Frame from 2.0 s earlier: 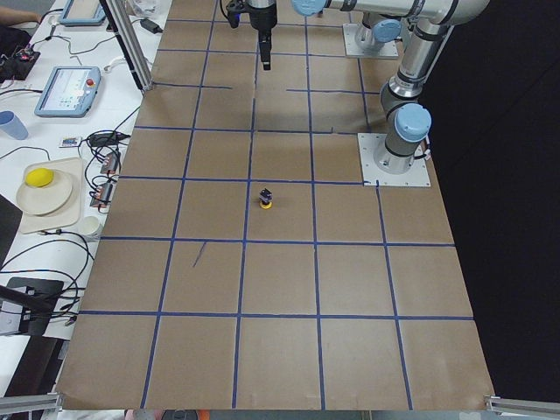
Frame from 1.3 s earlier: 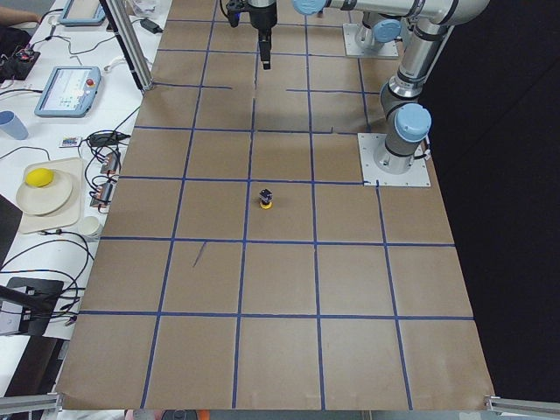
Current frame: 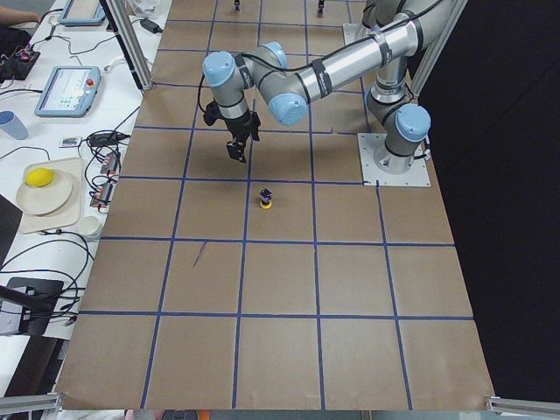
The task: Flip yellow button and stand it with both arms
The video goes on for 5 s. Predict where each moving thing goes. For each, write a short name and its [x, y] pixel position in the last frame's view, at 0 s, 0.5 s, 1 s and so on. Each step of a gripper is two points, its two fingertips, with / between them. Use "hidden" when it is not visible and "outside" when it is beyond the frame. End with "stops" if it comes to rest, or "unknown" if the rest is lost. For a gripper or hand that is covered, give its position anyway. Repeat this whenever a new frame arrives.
yellow push button with black body: [266, 199] [266, 199] [266, 199] [266, 199] [266, 199] [266, 199] [265, 192] [260, 152] [256, 112] [253, 73] [255, 52]
robot's left gripper: [245, 162]/[257, 141] [248, 191]/[262, 173] [254, 195]/[270, 178] [254, 198]/[270, 182] [255, 202]/[271, 187] [257, 203]/[273, 188] [261, 201]/[270, 193] [263, 190]/[269, 185] [254, 132]/[260, 127] [251, 75]/[256, 69] [256, 35]/[259, 26]

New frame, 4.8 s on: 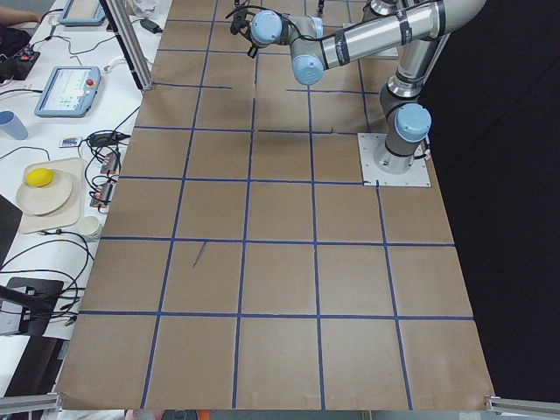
robot's left gripper: [255, 49]/[259, 41] [260, 15]/[262, 5] outside outside outside outside outside stops

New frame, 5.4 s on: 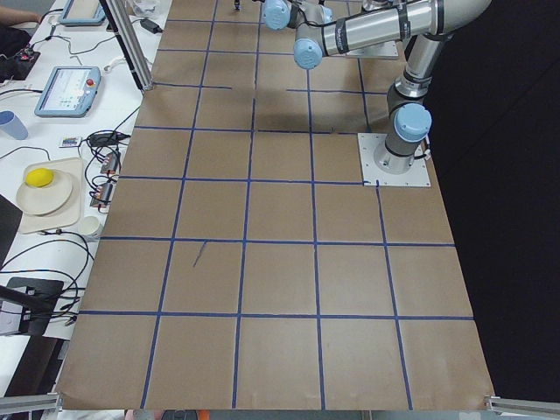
robot's left gripper: outside outside outside outside outside [259, 9]/outside [252, 49]/[248, 23] [252, 75]/[247, 51] [255, 95]/[250, 73] [258, 93]/[253, 73] [265, 73]/[263, 54]

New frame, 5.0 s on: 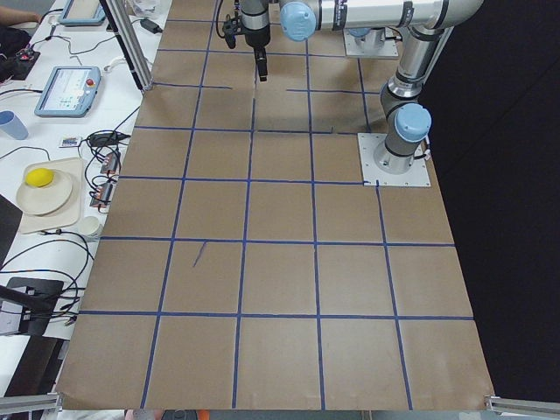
robot's right gripper: outside outside outside outside [288, 1]/outside outside outside outside outside outside outside

